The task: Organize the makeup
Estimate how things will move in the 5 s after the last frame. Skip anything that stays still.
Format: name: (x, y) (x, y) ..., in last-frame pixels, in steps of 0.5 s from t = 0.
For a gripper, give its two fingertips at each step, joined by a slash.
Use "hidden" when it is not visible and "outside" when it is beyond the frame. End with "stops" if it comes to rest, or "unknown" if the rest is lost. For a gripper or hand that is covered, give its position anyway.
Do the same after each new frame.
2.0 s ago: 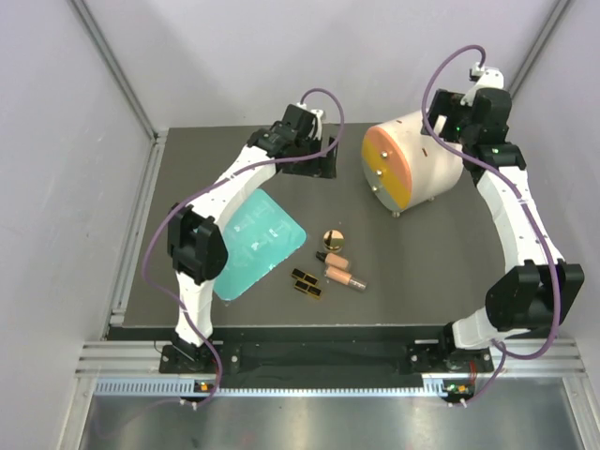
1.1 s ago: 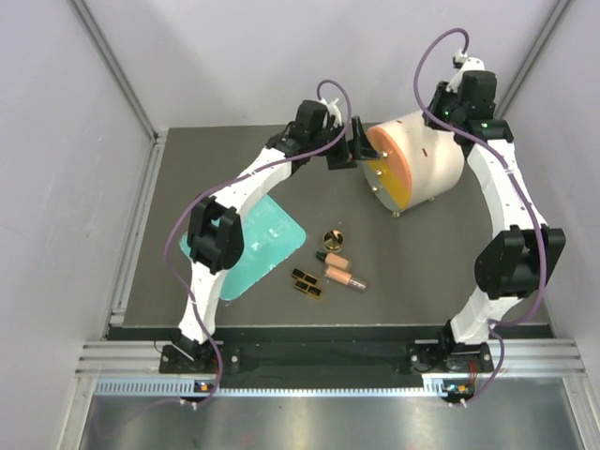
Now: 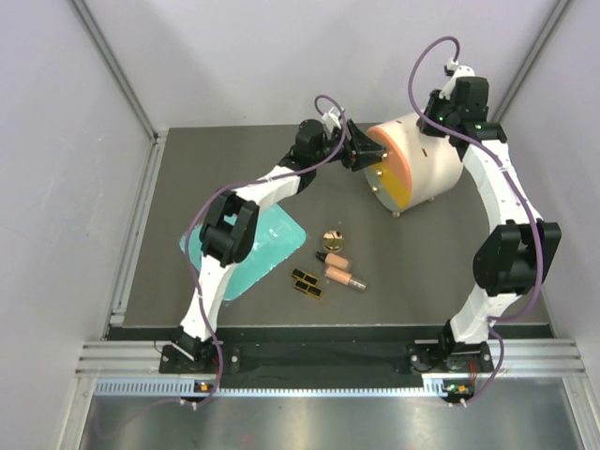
orange half-round drawer: (395, 156) (395, 156) (402, 159) (402, 159) (402, 159) (402, 159) (402, 159) (399, 164) (393, 169) (390, 172) (387, 173)
robot's left gripper: (381, 159)/(386, 149) (382, 159)/(386, 151) (384, 149)/(384, 149) (384, 162)/(389, 152) (388, 165)/(392, 157) (394, 164)/(397, 158) (395, 162)/(397, 158) (390, 167)/(392, 164) (380, 175)/(382, 172) (373, 181)/(376, 178) (365, 191)/(378, 182)

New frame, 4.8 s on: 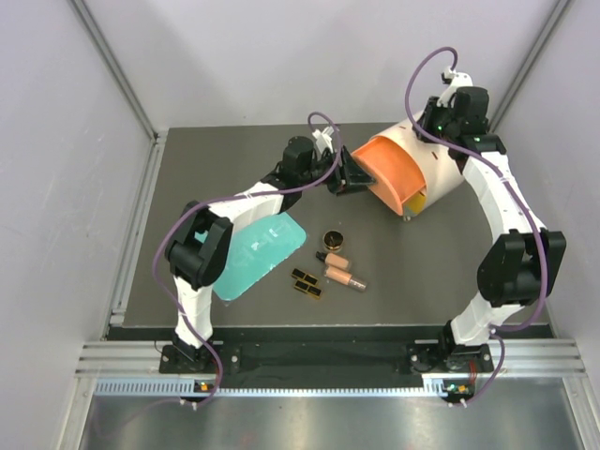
long foundation bottle with clear cap: (345, 278) (345, 278) (345, 278) (345, 278) (345, 278) (345, 278) (345, 279) (345, 280) (341, 291) (339, 291) (353, 272)
robot's left gripper: (368, 188)/(376, 181) (365, 188)/(378, 179) (366, 184)/(379, 175) (358, 193)/(372, 186) (330, 205)/(351, 205) (306, 238)/(332, 246) (322, 258)/(342, 280) (332, 267)/(349, 289) (333, 279)/(347, 299) (328, 288)/(336, 301) (336, 284)/(341, 291)

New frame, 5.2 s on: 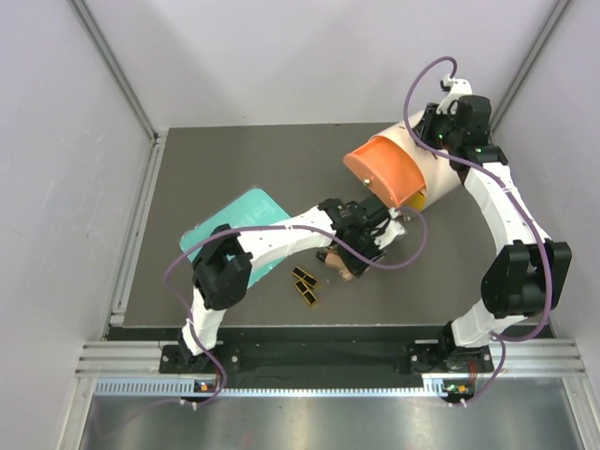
long foundation bottle with clear cap: (361, 263) (396, 229) (404, 181) (396, 148) (399, 150) hidden hidden hidden hidden hidden hidden
robot's left gripper: (353, 268)/(358, 276) (389, 232)/(395, 240) (404, 187)/(412, 191) (397, 150)/(405, 148) (394, 160)/(403, 158) (390, 158)/(406, 154) (383, 150)/(404, 148) (330, 196)/(352, 203) (318, 252)/(339, 262) (319, 260)/(339, 272) (323, 251)/(341, 266)

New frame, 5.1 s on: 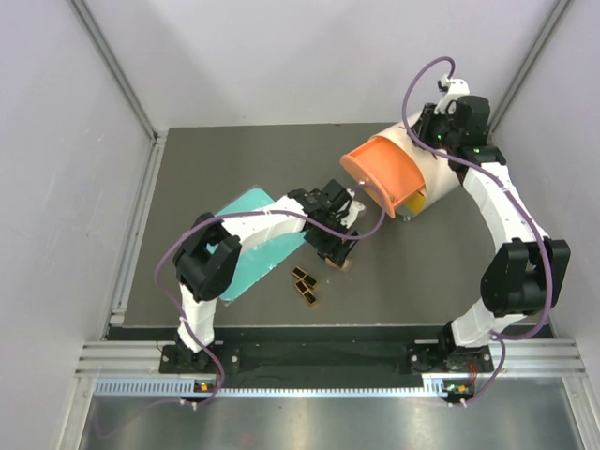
short foundation bottle with black cap: (334, 261) (334, 262) (334, 262) (335, 262) (335, 262) (336, 262) (335, 264) (324, 262) hidden hidden (385, 172)
robot's left gripper: (323, 252)/(341, 267) (323, 260)/(340, 275) (326, 262)/(346, 274) (328, 257)/(355, 263) (320, 272)/(348, 272) (326, 270)/(353, 264) (329, 275)/(344, 270) (318, 275)/(329, 273) (316, 239)/(328, 236) (371, 181)/(382, 177) (392, 176)/(403, 171)
robot's right gripper: (408, 132)/(412, 132) (408, 132)/(412, 132) (408, 133)/(412, 133) (407, 134)/(411, 134) (405, 136)/(409, 136) (404, 139)/(407, 139) (403, 142)/(407, 141) (403, 142)/(406, 142) (403, 142)/(407, 142) stops

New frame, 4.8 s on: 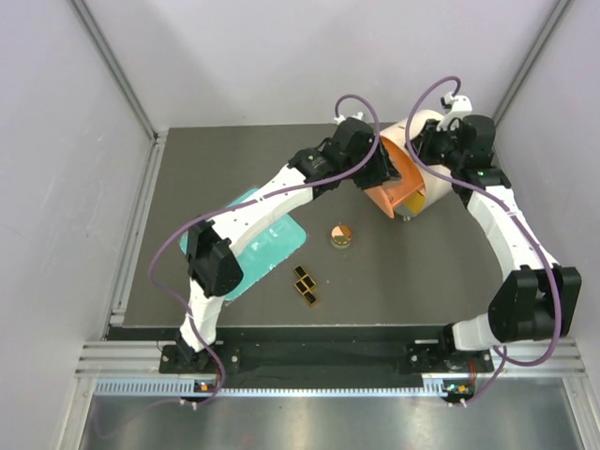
orange half-round drawer: (383, 175) (383, 175) (383, 175) (382, 176) (382, 176) (382, 176) (382, 176) (384, 174) (390, 170) (397, 165) (401, 161)
short foundation bottle with black cap: (382, 174) (391, 168) (393, 175) (388, 185) (387, 186) (387, 186) (387, 185) (389, 182) (398, 176) (409, 169) hidden
robot's left gripper: (387, 180)/(398, 176) (398, 172)/(408, 166) (395, 171)/(408, 163) (394, 158)/(407, 150) (350, 145)/(360, 138) (334, 191)/(341, 184) (346, 189)/(354, 182) (354, 185)/(362, 178) (369, 179)/(376, 172) (386, 178)/(393, 171) (394, 178)/(401, 171)

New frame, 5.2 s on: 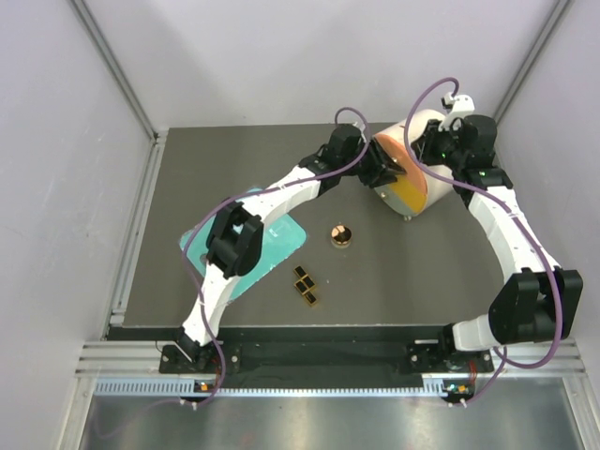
yellow drawer: (397, 178) (397, 178) (397, 178) (397, 178) (397, 178) (397, 178) (396, 178) (392, 181) (388, 183) stops
robot's left gripper: (397, 179)/(404, 172) (384, 192)/(392, 186) (377, 195)/(383, 187) (381, 191)/(385, 182) (386, 184)/(390, 176) (388, 182)/(391, 177) (388, 182)/(390, 177) (377, 186)/(379, 181) (368, 190)/(370, 186) (362, 195)/(365, 190) (360, 196)/(363, 192)

